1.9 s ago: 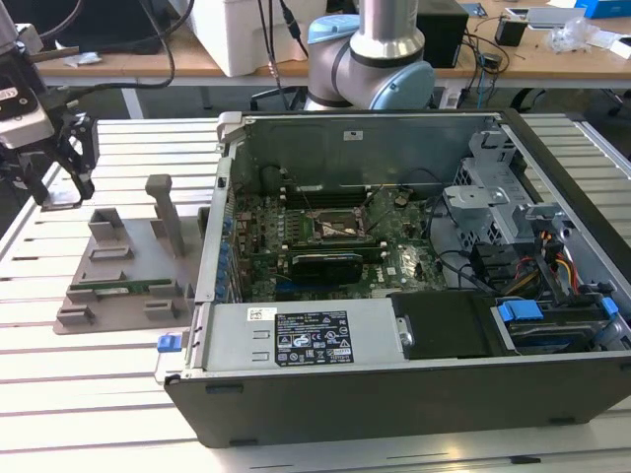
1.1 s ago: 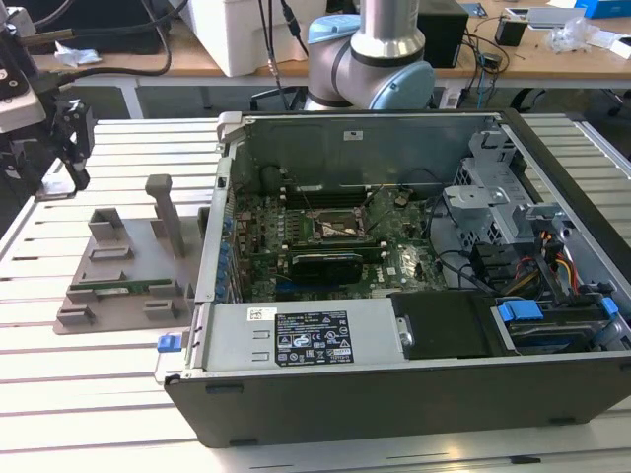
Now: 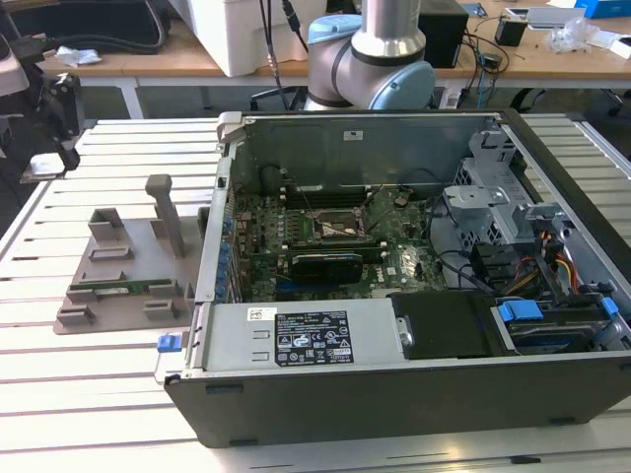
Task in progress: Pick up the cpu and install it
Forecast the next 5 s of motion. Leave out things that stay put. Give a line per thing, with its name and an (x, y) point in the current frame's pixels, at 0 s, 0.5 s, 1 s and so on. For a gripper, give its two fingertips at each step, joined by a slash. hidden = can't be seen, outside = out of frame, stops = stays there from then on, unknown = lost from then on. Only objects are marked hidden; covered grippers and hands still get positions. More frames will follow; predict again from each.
silver CPU chip: (44, 167) (41, 162) (37, 155) (36, 152) (42, 151) (49, 151) (56, 151) (68, 150) (87, 150) (107, 149) (118, 149)
gripper: (72, 168)/(31, 172) (68, 161)/(26, 165) (64, 153)/(22, 157) (64, 153)/(21, 157) (64, 152)/(21, 156) (69, 152)/(27, 156) (81, 152)/(38, 156) (98, 152)/(56, 156) (107, 152)/(64, 155) (119, 151)/(77, 155) (145, 151)/(103, 155)

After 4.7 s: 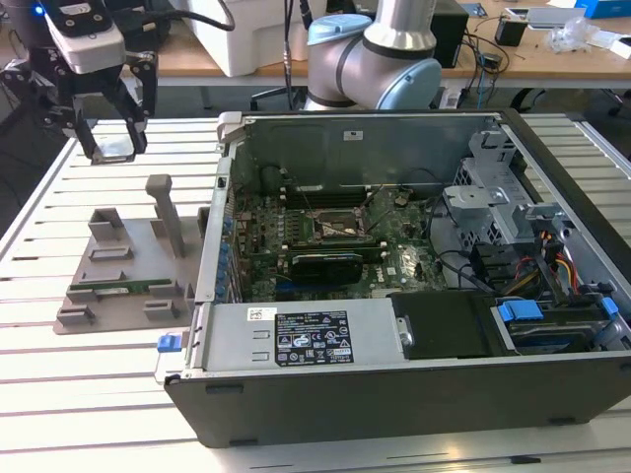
silver CPU chip: (114, 149) (120, 149) (125, 149) (131, 149) (138, 148) (146, 148) (158, 146) (170, 146) (181, 145) (194, 144) (204, 144)
gripper: (133, 151)/(91, 155) (147, 151)/(106, 155) (152, 151)/(110, 154) (157, 151)/(115, 154) (161, 151)/(120, 154) (172, 150)/(131, 153) (185, 149)/(144, 152) (194, 149)/(154, 152) (206, 148)/(167, 151) (217, 148)/(177, 151) (226, 147)/(187, 150)

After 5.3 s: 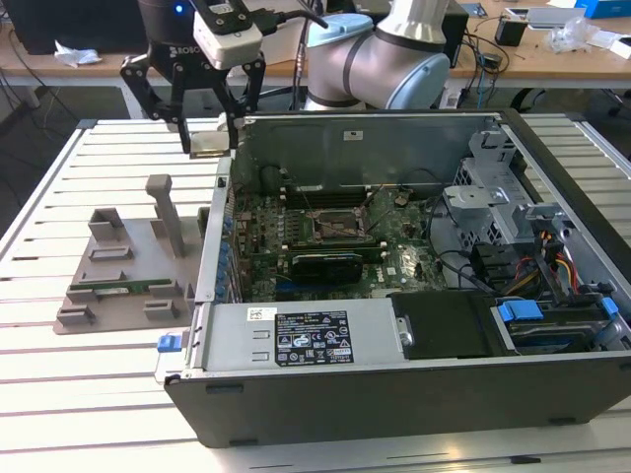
silver CPU chip: (210, 144) (219, 144) (228, 143) (237, 143) (246, 143) (252, 143) (258, 143) (264, 143) (269, 143) (273, 143) (279, 143)
gripper: (232, 147)/(193, 150) (242, 146)/(203, 149) (250, 146)/(211, 149) (260, 146)/(222, 148) (266, 146)/(228, 148) (272, 146)/(234, 148) (279, 146)/(241, 148) (284, 146)/(247, 148) (288, 146)/(251, 149) (293, 146)/(255, 149) (298, 147)/(262, 149)

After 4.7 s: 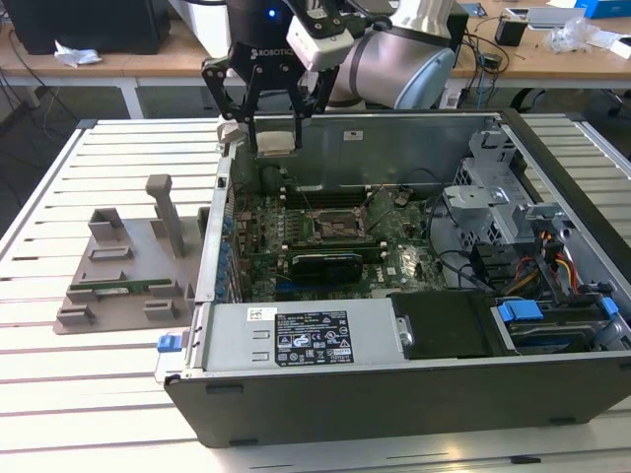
silver CPU chip: (275, 143) (282, 144) (290, 145) (300, 148) (308, 152) (314, 158) (319, 163) (323, 167) (328, 171) (333, 175) (339, 178)
gripper: (294, 146)/(257, 149) (301, 147)/(264, 150) (308, 148)/(271, 151) (317, 151)/(282, 153) (324, 155)/(290, 157) (330, 161)/(297, 163) (334, 167)/(301, 168) (339, 171)/(306, 173) (341, 174)/(309, 175) (346, 177)/(314, 179) (352, 180)/(321, 181)

